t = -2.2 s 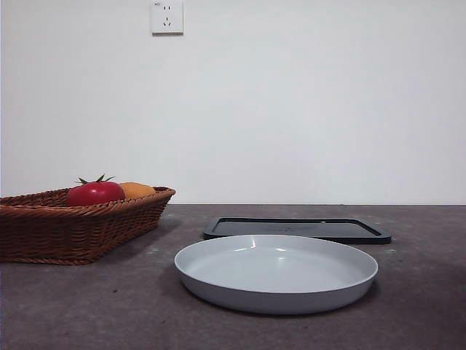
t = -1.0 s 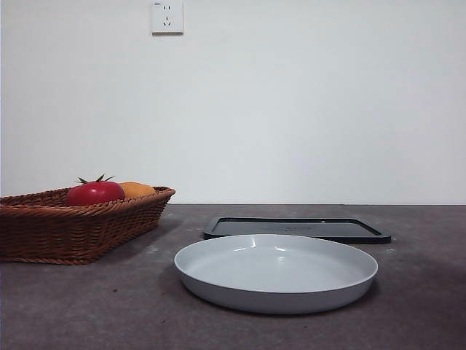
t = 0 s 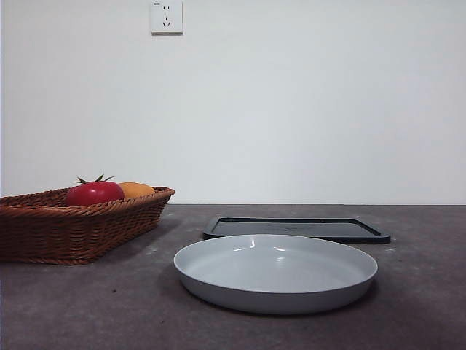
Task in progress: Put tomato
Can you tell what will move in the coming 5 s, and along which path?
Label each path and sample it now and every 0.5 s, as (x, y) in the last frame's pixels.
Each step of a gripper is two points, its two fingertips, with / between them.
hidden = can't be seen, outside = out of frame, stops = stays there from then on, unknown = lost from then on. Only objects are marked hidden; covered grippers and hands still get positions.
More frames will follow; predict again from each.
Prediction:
red tomato: (95, 207) (95, 207) (95, 207) (95, 207) (95, 207) (95, 207) (94, 207) (91, 207) (137, 125) (226, 174) (264, 229)
left gripper: outside outside (42, 20)/(86, 0) (47, 26)/(92, 0) (32, 39)/(82, 0) (34, 81)/(93, 52) (58, 162)/(119, 152) (66, 209)/(122, 206) (123, 152)/(175, 140) (208, 203)/(270, 199) (237, 241)/(314, 245)
right gripper: outside outside (403, 14)/(360, 0) (404, 16)/(360, 0) (417, 26)/(372, 0) stops

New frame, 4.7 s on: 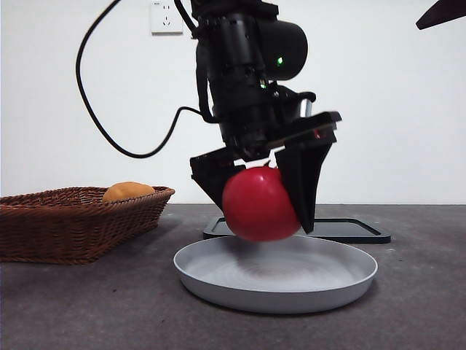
red tomato: (263, 204) (264, 244) (264, 242) (264, 242) (264, 242) (264, 242) (264, 242) (266, 242) (271, 212) (276, 181) (281, 198)
left gripper: (241, 233)/(309, 233) (235, 244)/(317, 249) (237, 131)/(304, 108) (167, 43)/(229, 10) (12, 6)/(66, 0) outside outside outside outside outside outside
right gripper: (418, 27)/(373, 0) (418, 27)/(373, 0) (418, 27)/(373, 0) (418, 27)/(373, 0) (418, 27)/(373, 0) (415, 29)/(369, 2) (330, 130)/(272, 112) (288, 217)/(220, 214) (299, 224)/(237, 234) (296, 190)/(251, 198) (299, 207)/(260, 212)

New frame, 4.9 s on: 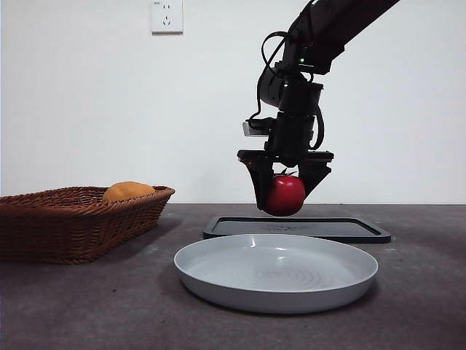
red tomato: (282, 195) (279, 209) stops
right gripper: (300, 203)/(261, 209) (296, 218)/(256, 220) (302, 131)/(253, 127) (324, 14)/(270, 0) outside outside outside outside outside outside outside

